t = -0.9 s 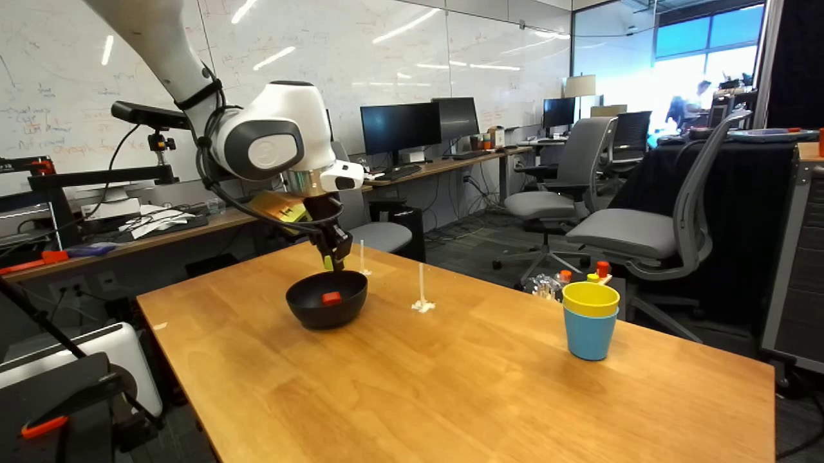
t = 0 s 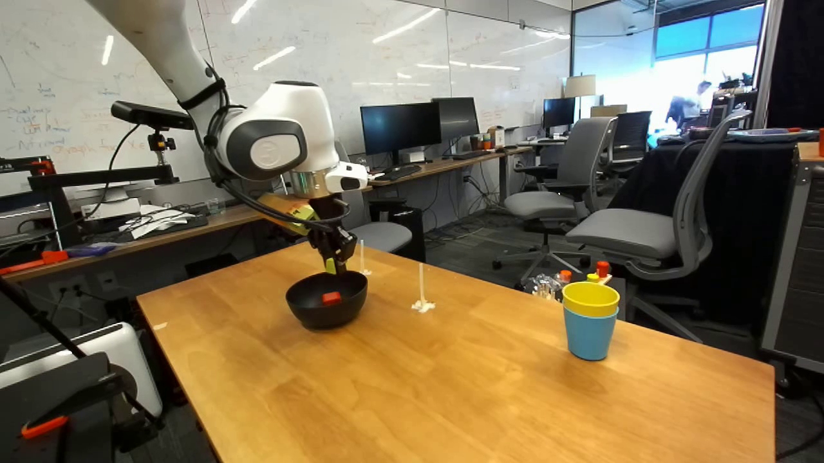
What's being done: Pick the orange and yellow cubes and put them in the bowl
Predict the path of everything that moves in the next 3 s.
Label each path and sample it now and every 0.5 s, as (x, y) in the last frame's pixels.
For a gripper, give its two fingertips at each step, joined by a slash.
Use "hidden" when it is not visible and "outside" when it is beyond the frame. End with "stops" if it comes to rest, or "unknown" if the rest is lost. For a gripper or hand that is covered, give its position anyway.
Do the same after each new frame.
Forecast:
yellow block: (331, 265) (329, 283) (327, 301) stops
gripper: (341, 273)/(331, 268) (348, 273)/(324, 263) (359, 272)/(329, 261) (373, 273)/(345, 264) (371, 215)/(346, 212) (308, 175)/(282, 174) (277, 163)/(251, 163)

